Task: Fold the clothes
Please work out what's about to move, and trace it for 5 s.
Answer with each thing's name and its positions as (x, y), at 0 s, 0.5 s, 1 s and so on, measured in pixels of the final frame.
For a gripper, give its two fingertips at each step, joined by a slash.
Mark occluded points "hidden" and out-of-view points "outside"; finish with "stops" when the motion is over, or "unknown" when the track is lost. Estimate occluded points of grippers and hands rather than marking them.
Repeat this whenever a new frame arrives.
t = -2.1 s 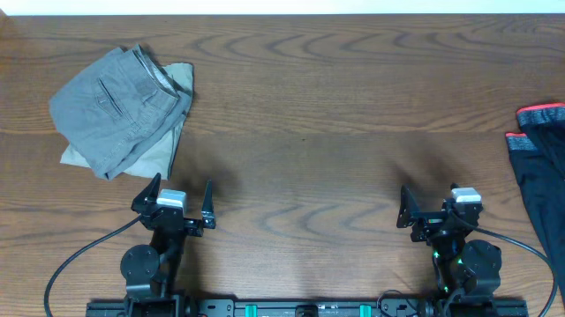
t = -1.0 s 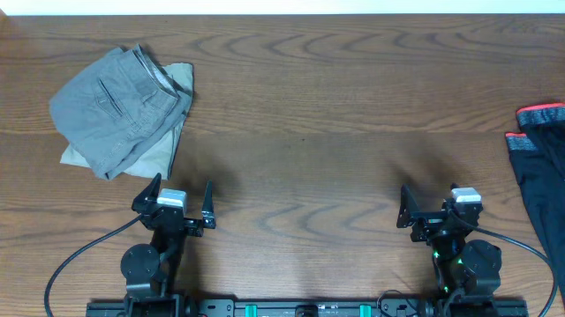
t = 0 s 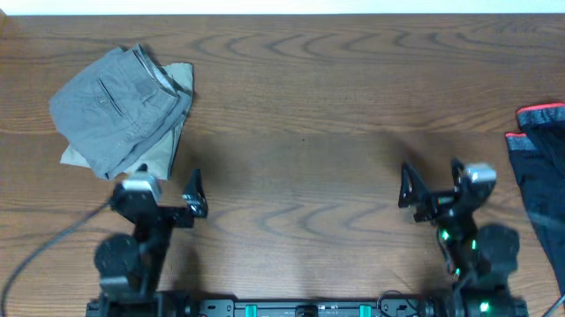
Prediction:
dark leggings with red-trimmed waistband: (547, 183) (547, 183) (547, 183) (547, 183) (546, 181) (517, 167) (414, 137) (381, 129) (371, 125) stops
robot's left gripper: (147, 165)/(195, 167) (150, 118)/(196, 114) (173, 114)/(214, 114) (174, 115)/(216, 115) (174, 115)/(216, 115) (172, 106)/(214, 108) (174, 111)/(215, 112) (181, 120)/(220, 118) (202, 129)/(239, 130) (255, 169)/(285, 171) (269, 160)/(295, 153)
robot's right gripper: (405, 162)/(449, 159) (383, 119)/(422, 125) (497, 76)/(532, 99) (497, 120)/(522, 138) (511, 138)/(518, 143) (488, 59)/(488, 59) (332, 55)/(332, 55) (267, 98)/(277, 91) (355, 84)/(385, 84) (378, 103)/(409, 109) (378, 103)/(409, 111)

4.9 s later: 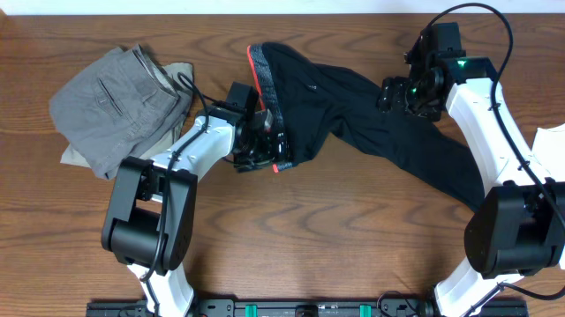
dark leggings with red-trimmed waistband: (371, 125) (361, 129) (330, 146) (326, 150) (326, 150) (318, 137) (323, 123) (325, 122) (325, 122) (322, 124) (328, 129)
robot's left gripper: (265, 164)/(294, 159) (282, 168)/(283, 167) (207, 159)/(208, 159) (197, 161)/(197, 161) (196, 161)/(197, 161) (196, 160)/(197, 160) (194, 160)/(195, 160) (193, 160)/(195, 160) (193, 161)/(195, 159) stops
robot's right gripper: (378, 103)/(409, 111) (380, 105)/(413, 112) (408, 113)/(442, 123) (434, 160)/(465, 176) (449, 191)/(461, 200) (460, 134)/(460, 134) (489, 67)/(489, 67) (487, 63)/(499, 77) (484, 107)/(504, 125) (488, 132)/(492, 134) outside

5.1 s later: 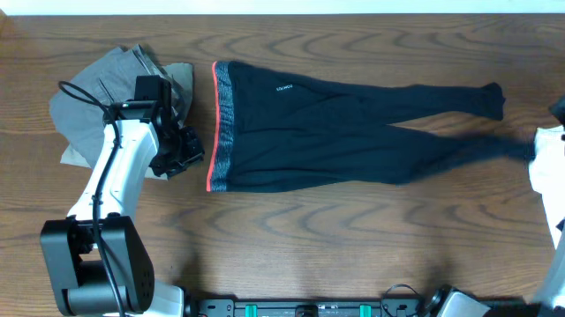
dark leggings with red-trimmed waistband: (330, 131) (335, 134) (335, 136) (330, 139) (329, 139) (329, 139) (329, 139) (330, 139) (335, 139) (341, 140) (333, 143)
robot's left gripper: (188, 165)/(201, 158) (203, 179)/(230, 171) (216, 192)/(216, 192) (194, 179)/(195, 179) (194, 179)/(195, 178) (194, 179)/(195, 178) (194, 179)/(195, 178) (194, 179)/(195, 178) (194, 179)/(195, 178) (194, 178)/(195, 178) (190, 180)/(199, 176)
robot's right gripper: outside (539, 110)/(553, 128) (494, 137)/(509, 155) (503, 147)/(522, 168) (500, 162)/(501, 164) (543, 128)/(556, 145) (507, 154)/(520, 172) (511, 161)/(511, 161) (561, 143)/(561, 143) outside (532, 139)/(542, 154)

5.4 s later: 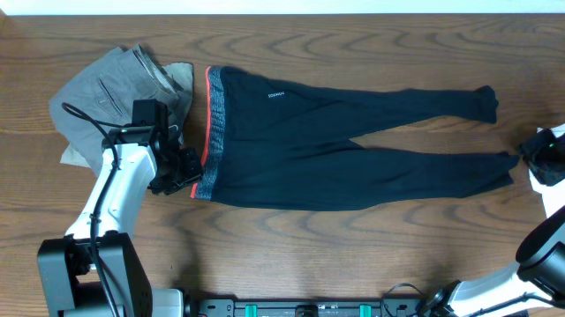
robot's left gripper: (188, 180)/(201, 175) (187, 180)/(202, 174) (188, 180)/(202, 174) (187, 176)/(204, 169) (187, 175)/(205, 168) (186, 175)/(205, 168) (186, 175)/(205, 168) (188, 175)/(207, 167) (208, 155)/(228, 152) stops
robot's right gripper: (520, 150)/(532, 167) (504, 153)/(504, 153) (510, 127)/(522, 146) (529, 168)/(534, 177) (511, 173)/(518, 189) (510, 181)/(510, 181) (556, 176)/(558, 180) (547, 145)/(555, 159) (478, 107)/(489, 118) (489, 83)/(502, 93) (490, 96)/(501, 105)

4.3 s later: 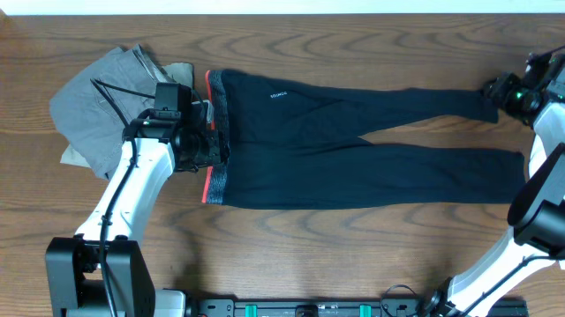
robot's right gripper: (487, 83)/(499, 93) (490, 91)/(505, 101) (483, 102)/(485, 103) (511, 68)/(511, 68) (514, 76)/(515, 76) (506, 74)/(511, 81) (510, 91)/(519, 103) (492, 94)/(494, 97) (495, 86)/(503, 94) (499, 99)/(505, 105) (498, 87)/(499, 88)

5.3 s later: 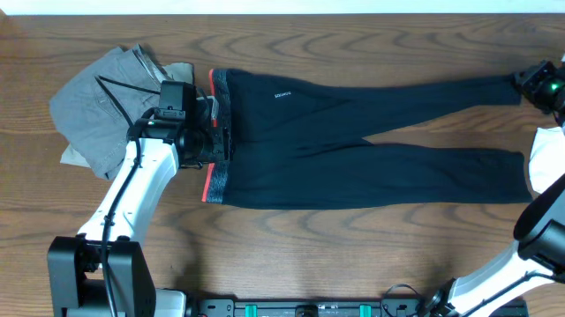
dark leggings with red-trimmed waistband: (343, 144) (348, 144) (348, 145) (348, 145) (348, 145) (348, 145) (348, 145) (351, 145) (362, 144) stops
robot's left gripper: (212, 148)/(234, 146) (212, 146)/(235, 144) (217, 146)/(240, 146) (228, 161)/(250, 163) (228, 164)/(250, 167) (228, 164)/(249, 167) (228, 164)/(250, 167) (228, 164)/(249, 167) (228, 164)/(249, 167) (228, 164)/(250, 167) (216, 175)/(242, 176)
robot's right gripper: (522, 75)/(522, 76) (525, 75)/(525, 75) (530, 84)/(530, 84) (503, 79)/(513, 91) (515, 106)/(529, 113) (504, 105)/(519, 110) (506, 111)/(516, 115) (515, 103)/(515, 103) (550, 90)/(550, 90) (519, 87)/(533, 104) (515, 93)/(528, 112)

